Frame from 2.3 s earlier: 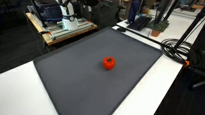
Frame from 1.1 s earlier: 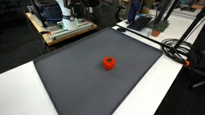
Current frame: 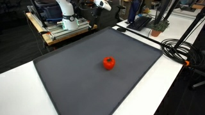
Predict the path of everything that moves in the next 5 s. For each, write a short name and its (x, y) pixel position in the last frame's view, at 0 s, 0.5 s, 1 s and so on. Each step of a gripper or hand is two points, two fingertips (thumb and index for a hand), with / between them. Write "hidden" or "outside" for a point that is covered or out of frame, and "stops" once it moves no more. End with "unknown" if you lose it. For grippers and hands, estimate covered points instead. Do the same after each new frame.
human hand: outside outside outside outside outside outside (92, 2)/(92, 4) (91, 1)/(93, 3) (92, 3)/(93, 6) (93, 5)/(94, 8) (93, 6)/(95, 9)
gripper: (89, 30)/(91, 28) (92, 34)/(92, 32) (99, 36)/(96, 33) (103, 39)/(97, 34) (107, 42)/(99, 37) (112, 46)/(101, 42) (113, 53)/(102, 49) (114, 58)/(103, 54) (115, 59)/(103, 55) (115, 63)/(104, 59) (115, 66)/(103, 62)

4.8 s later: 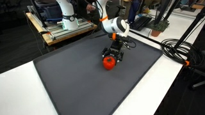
red bell pepper: (109, 63) (109, 63) (109, 63) (110, 62) (112, 59) (114, 56) (114, 56) (114, 56) (112, 58) (110, 60) (109, 62)
human hand: (94, 6)/(95, 9) (93, 7)/(95, 9) (93, 5)/(94, 8) (92, 2)/(94, 4) (92, 0)/(94, 2) (92, 0)/(93, 2) (92, 0)/(93, 1) (92, 0)/(93, 1) (91, 1)/(93, 3) (90, 2)/(92, 5) (90, 3)/(92, 6)
gripper: (115, 65)/(103, 61) (115, 68)/(104, 64) (113, 69)/(105, 66) (113, 69)/(105, 65) (117, 64)/(109, 61) (118, 62)/(109, 59) (118, 62)/(109, 59) (118, 62)/(109, 59) (118, 62)/(109, 59) (115, 64)/(107, 61) (112, 68)/(104, 64)

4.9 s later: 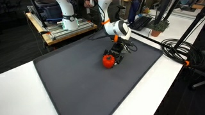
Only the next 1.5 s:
gripper: (112, 67)/(104, 64) (114, 69)/(104, 64) (116, 64)/(105, 59) (125, 45)/(114, 44)

